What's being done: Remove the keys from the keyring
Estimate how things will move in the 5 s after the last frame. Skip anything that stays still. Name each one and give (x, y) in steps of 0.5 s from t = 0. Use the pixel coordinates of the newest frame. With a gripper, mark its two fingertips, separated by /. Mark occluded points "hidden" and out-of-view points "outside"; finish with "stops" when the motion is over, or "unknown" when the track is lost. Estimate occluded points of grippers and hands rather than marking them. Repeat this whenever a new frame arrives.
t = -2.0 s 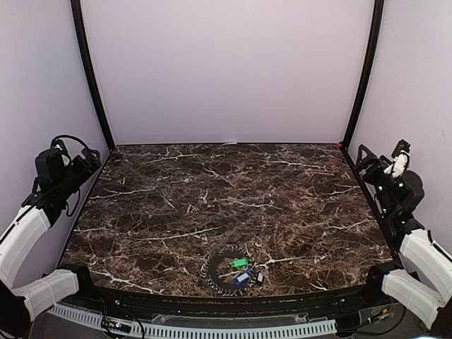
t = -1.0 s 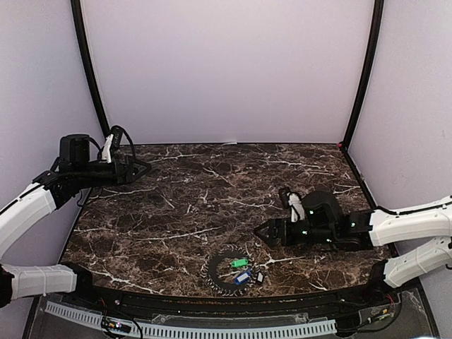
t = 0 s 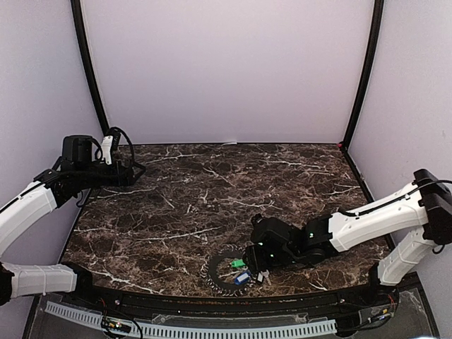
large gray keyring disc with small rings and keys: (229, 270) (227, 271) (225, 272) (220, 272) (216, 272) (215, 272) (215, 272) (215, 273) (215, 272) (215, 266) (210, 263)
green key tag: (239, 263) (238, 263) (236, 264) (228, 261) (232, 262) hidden hidden hidden hidden (237, 246) (230, 240)
blue key tag: (242, 278) (241, 278) (239, 278) (232, 275) (229, 275) (228, 275) (227, 275) hidden (232, 274) (231, 264) (226, 263)
left gripper: (145, 167)/(145, 170) (145, 169)/(145, 171) (145, 170)/(145, 173) (163, 181)/(163, 183) (196, 221)/(196, 224) (209, 233)/(209, 236) (209, 229)/(208, 231) (208, 227)/(207, 230) (206, 224)/(206, 227) (212, 227)/(211, 230) (220, 239)/(219, 242)
right gripper: (245, 260)/(251, 273) (247, 264)/(252, 275) (246, 267)/(250, 275) (237, 259)/(241, 264) (235, 248)/(237, 253) (231, 253)/(235, 259) (224, 265)/(230, 272) (207, 270)/(218, 278) (223, 266)/(231, 273) (235, 244)/(237, 248) (228, 237)/(230, 241)

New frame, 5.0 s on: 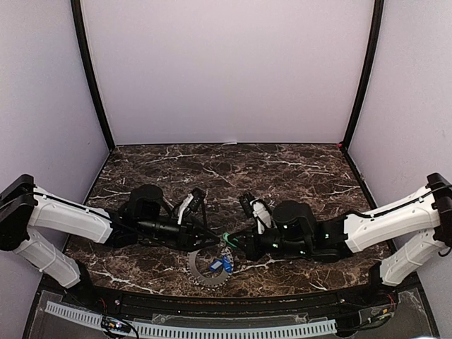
large gray keyring disc with small rings and keys: (210, 263) (216, 253) (217, 246) (218, 245) (217, 235) (207, 193) (206, 184) (207, 180) (208, 179) stops
green key tag: (230, 240) (227, 231) (227, 226) (229, 223) (228, 215) (210, 196) (212, 197) (215, 197) (215, 197) (215, 196) (211, 196)
blue key tag: (226, 263) (232, 256) (232, 246) (233, 248) (232, 228) (221, 194) (222, 194) hidden hidden (224, 186) (221, 188)
left gripper: (220, 239)/(219, 242) (213, 228)/(213, 233) (210, 227)/(211, 240) (209, 230)/(214, 242) (211, 222)/(211, 224) (197, 189)/(198, 192) (191, 183)/(193, 189) (189, 180)/(191, 188) (187, 179)/(190, 187) stops
right gripper: (228, 237)/(230, 241) (226, 228)/(227, 232) (225, 224)/(227, 227) (227, 220)/(228, 224) (230, 214)/(230, 219) (227, 204)/(225, 216) (223, 191)/(221, 204) (221, 189)/(218, 202) (220, 190)/(215, 204) (219, 192)/(211, 205) (214, 197)/(210, 205)

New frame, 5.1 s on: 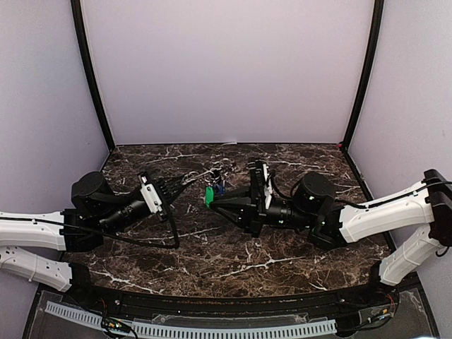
large gray keyring disc with small rings and keys: (207, 176) (207, 176) (206, 174) (205, 180) (205, 205) (206, 237) (212, 250) (212, 258) (213, 259) (214, 259) (216, 257)
green key tag: (209, 196) (211, 194) (210, 194) (212, 196) (220, 204) (222, 222) (226, 235) (226, 238) (226, 240) stops
blue key tag: (220, 189) (222, 184) (222, 183) (218, 191) (212, 219) (222, 237) (224, 252) (228, 251) (229, 255) stops
left gripper: (185, 176)/(188, 185) (185, 176)/(188, 185) (183, 175)/(187, 184) (185, 182)/(188, 190) (193, 206)/(195, 210) (199, 229)/(199, 234) (203, 239)/(206, 251) (204, 224)/(207, 239) (209, 230)/(211, 242) (215, 238)/(216, 248) (219, 241)/(219, 248)
right gripper: (212, 198)/(210, 205) (211, 196)/(210, 201) (207, 193)/(206, 198) (207, 194)/(206, 198) (214, 202)/(214, 205) (216, 220)/(216, 224) (220, 233)/(221, 237) (220, 236)/(221, 240) (220, 239)/(220, 242) stops

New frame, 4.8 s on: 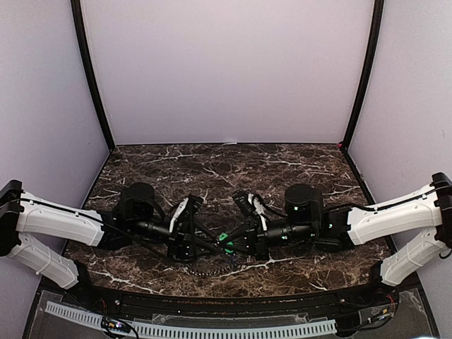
large gray keyring disc with small rings and keys: (214, 260) (218, 254) (220, 247) (219, 241) (219, 235) (220, 230) stops
green key tag: (226, 243) (228, 241) (231, 239) (227, 237) (225, 233) (225, 229) (225, 228) (225, 226) (224, 224) (223, 223) (223, 227)
blue key tag: (232, 258) (229, 257) (229, 252) (224, 254) (221, 251) (218, 242) hidden hidden hidden hidden hidden
left gripper: (218, 242)/(218, 251) (220, 240)/(220, 244) (222, 239)/(222, 241) (218, 237)/(218, 239) (215, 232)/(215, 235) (211, 227)/(211, 230) (211, 223)/(211, 225) (210, 218)/(210, 221) (212, 215)/(212, 218) stops
right gripper: (220, 242)/(220, 245) (223, 240)/(223, 243) (225, 238)/(226, 242) (221, 236)/(224, 240) (219, 232)/(221, 236) (216, 228)/(219, 232) (217, 226)/(219, 230) (218, 224)/(220, 228) (219, 223)/(221, 227) (220, 222)/(222, 227) (218, 226)/(220, 231)

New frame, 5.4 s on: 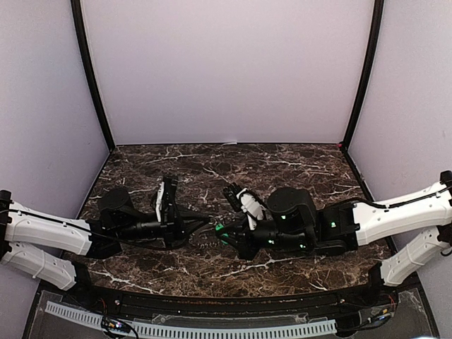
large gray keyring disc with small rings and keys: (216, 233) (214, 233) (212, 231) (211, 225) (210, 214) (210, 210) (211, 212) (211, 213) (212, 214) (215, 219) (219, 233)
green key tag: (222, 234) (219, 236) (212, 233) (207, 227) (205, 214) (205, 211) (206, 214) (208, 216) (208, 214) (208, 211) hidden
left gripper: (210, 218)/(210, 221) (209, 218)/(209, 220) (208, 214)/(208, 217) (205, 208)/(205, 211) (200, 198)/(200, 201) (198, 195)/(198, 198) (201, 198)/(201, 201) (202, 199)/(202, 202) (202, 197)/(202, 200) (203, 199)/(202, 202) (205, 211)/(204, 215)
right gripper: (216, 232)/(217, 235) (213, 234)/(214, 238) (206, 231)/(207, 235) (208, 229)/(206, 235) (222, 228)/(213, 241) (224, 216)/(219, 225) (212, 206)/(211, 211) (205, 200)/(205, 203) (205, 198)/(205, 202) (207, 199)/(207, 203) (210, 211)/(211, 215)

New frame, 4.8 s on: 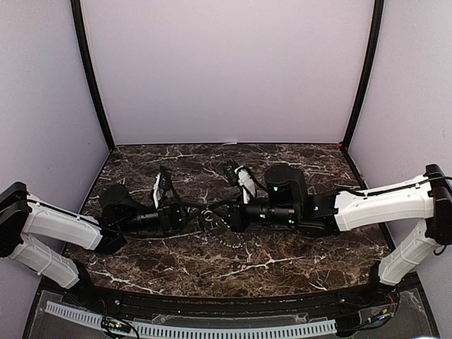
large gray keyring disc with small rings and keys: (220, 226) (218, 247) (210, 251) (213, 252) (213, 253) (214, 257) (218, 264) (224, 269) stops
green key tag: hidden (215, 230) (213, 235) (214, 239) (222, 240) (231, 247) (234, 253) stops
blue key tag: hidden (197, 239) (192, 240) hidden hidden hidden hidden (225, 254) (224, 254) hidden hidden
left gripper: (204, 206)/(203, 210) (206, 222)/(206, 224) (204, 225)/(204, 227) (204, 224)/(204, 228) (204, 220)/(203, 231) (208, 225)/(208, 238) (215, 235)/(215, 246) (221, 243)/(221, 250) (224, 245)/(223, 249) stops
right gripper: (208, 206)/(209, 210) (213, 222)/(214, 225) (208, 223)/(209, 227) (208, 225)/(208, 229) (213, 228)/(215, 231) (220, 237)/(223, 240) (222, 244)/(226, 246) stops

